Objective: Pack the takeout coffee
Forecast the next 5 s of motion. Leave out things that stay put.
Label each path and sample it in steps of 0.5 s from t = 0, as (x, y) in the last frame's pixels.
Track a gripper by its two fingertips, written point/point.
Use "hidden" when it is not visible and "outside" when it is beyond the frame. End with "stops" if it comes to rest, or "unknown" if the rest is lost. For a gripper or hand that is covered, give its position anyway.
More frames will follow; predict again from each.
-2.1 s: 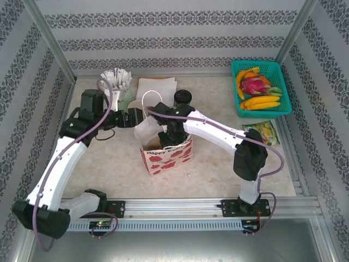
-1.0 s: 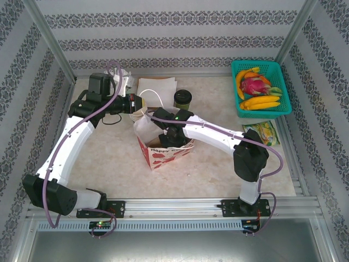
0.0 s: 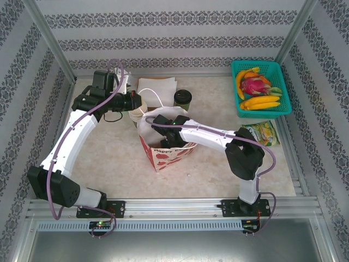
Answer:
red and white paper bag: (166, 139) (165, 140) (164, 140) (164, 141) (164, 143) (163, 144) stops
brown cardboard cup carrier: (166, 145) (166, 146) (166, 146) (166, 147) (165, 150) (163, 151) stops
robot's left gripper: (142, 102)/(142, 102) (144, 103)/(145, 103) (145, 104)/(145, 104) (144, 106)/(144, 106) (144, 107)/(145, 107) stops
robot's right gripper: (169, 153)/(178, 150) (159, 150)/(176, 143) (157, 154)/(165, 146) (161, 153)/(161, 153) (167, 161)/(167, 161) (167, 158)/(167, 157) (167, 153)/(167, 153) (165, 156)/(165, 156) (169, 162)/(169, 162) (163, 158)/(164, 151) (157, 149)/(161, 134)

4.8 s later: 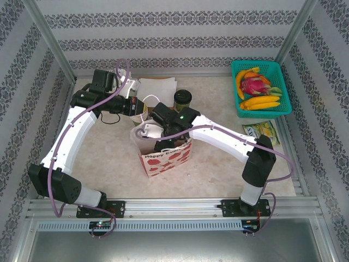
red and white paper bag: (162, 145) (162, 146) (162, 146) (162, 146) (162, 145) (161, 144) (161, 144) (169, 143) (169, 142) (168, 137) (164, 136)
brown cardboard cup carrier: (163, 153) hidden hidden hidden hidden (164, 152) (164, 152) hidden (167, 147) (168, 144) (163, 143)
robot's left gripper: (146, 109)/(146, 109) (147, 110)/(147, 110) (148, 112)/(148, 112) (149, 111)/(150, 111) (150, 110)/(150, 110) (152, 110)/(152, 110) (140, 105)/(150, 109) (102, 106)/(124, 101) (98, 111)/(119, 105) (99, 130)/(119, 123) (100, 141)/(120, 132)
robot's right gripper: (158, 153)/(161, 142) (154, 142)/(162, 123) (164, 123)/(174, 105) (167, 129)/(169, 111) (166, 126)/(165, 116) (166, 124)/(166, 123) (172, 130)/(172, 130) (178, 130)/(179, 130) (181, 129)/(182, 128) (184, 127)/(185, 127) (172, 127)/(173, 127)

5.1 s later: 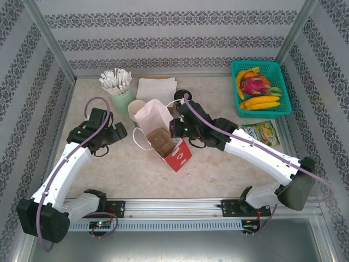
red and white paper bag: (163, 135) (155, 136) (151, 136) (149, 136) stops
brown cardboard cup carrier: (162, 143) (155, 144) (151, 143) (149, 143) stops
robot's left gripper: (102, 141)/(121, 132) (102, 142)/(121, 133) (105, 150)/(123, 140) (108, 150)/(126, 140) (106, 149)/(124, 138) (99, 155)/(116, 141) (99, 158)/(113, 143) (97, 158)/(112, 143) (96, 157)/(111, 142) (95, 159)/(111, 144) (95, 160)/(110, 145)
robot's right gripper: (171, 126)/(172, 126) (170, 127)/(171, 127) (166, 128)/(167, 128) (164, 128)/(165, 128) (159, 129)/(173, 127) (180, 118)/(197, 114) (183, 112)/(200, 113) (178, 98)/(194, 96) (178, 99)/(194, 97) (177, 101)/(193, 99) (175, 100)/(191, 99)

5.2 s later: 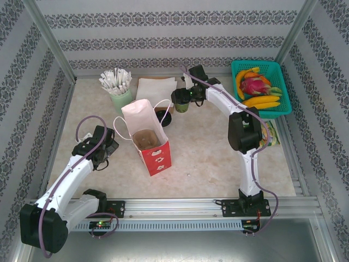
green coffee cup with black lid: (182, 101) (182, 100) (188, 115) (193, 128) (197, 137) stops
robot's left gripper: (95, 160)/(110, 145) (95, 161)/(110, 146) (96, 152)/(111, 137) (97, 150)/(112, 135) (98, 149)/(113, 134) (98, 151)/(113, 136) (98, 151)/(114, 136) (99, 152)/(114, 138) (99, 153)/(114, 138) stops
robot's right gripper: (175, 100)/(190, 98) (177, 99)/(190, 98) (183, 111)/(196, 110) (188, 128)/(202, 127) (191, 137)/(206, 136) (193, 137)/(211, 137) (192, 135)/(211, 135) (191, 136)/(210, 136) (189, 138)/(209, 137) stops

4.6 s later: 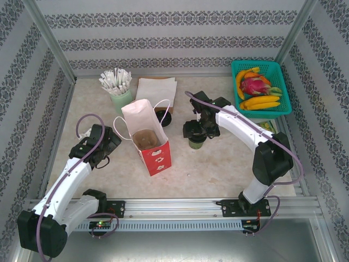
red and white paper bag: (147, 136) (147, 136) (147, 136) (147, 136) (147, 136) (147, 136) (147, 136) (147, 136) (147, 137) (150, 139) (152, 142)
green coffee cup with black lid: (197, 138) (197, 137) (197, 137) (197, 137) (198, 137) (208, 135) (218, 134) (218, 133) (212, 131) (187, 122) (158, 119)
robot's left gripper: (99, 154)/(114, 140) (99, 155)/(114, 141) (99, 155)/(114, 141) (99, 155)/(114, 141) (99, 155)/(114, 141) (98, 142)/(114, 129) (99, 104)/(119, 100) (127, 98)/(144, 108) (137, 102)/(143, 107) (144, 107)/(148, 110) (146, 109)/(152, 111)
robot's right gripper: (189, 136)/(208, 136) (188, 137)/(207, 136) (189, 140)/(208, 138) (189, 139)/(208, 137) (190, 139)/(208, 137) (196, 135)/(213, 133) (211, 135)/(229, 133) (211, 136)/(230, 133) (209, 135)/(228, 130) (185, 130)/(202, 120) (153, 127)/(170, 116)

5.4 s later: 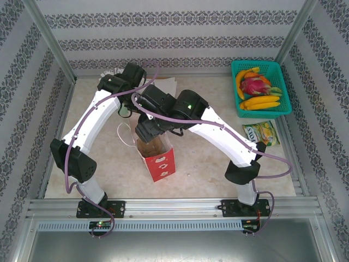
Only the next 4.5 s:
red and white paper bag: (152, 142) (152, 142) (155, 142) (162, 146) (164, 146) (165, 146) (164, 146) (165, 144) (163, 139) (163, 138)
brown cardboard cup carrier: (152, 148) (152, 148) (155, 149) hidden (166, 151) (167, 150) (166, 150) (166, 148) (165, 144) (165, 144)
green coffee cup with black lid: (149, 123) (149, 130) (155, 136) (161, 137) (166, 142) (171, 143) (172, 140) (172, 141) (175, 141) (177, 139)
robot's left gripper: (145, 110)/(151, 112) (145, 110)/(150, 111) (144, 113)/(149, 114) (142, 120)/(147, 121) (144, 121)/(145, 121) (145, 120)/(145, 120) (140, 125)/(150, 127) (142, 130)/(143, 130) (141, 126)/(141, 126) (141, 126)/(141, 126)
robot's right gripper: (144, 132)/(161, 120) (144, 139)/(160, 127) (150, 141)/(166, 129) (157, 140)/(172, 128) (161, 145)/(174, 131) (168, 152)/(179, 137) (167, 146)/(179, 133) (168, 147)/(179, 132) (173, 147)/(184, 133) (175, 147)/(185, 133)

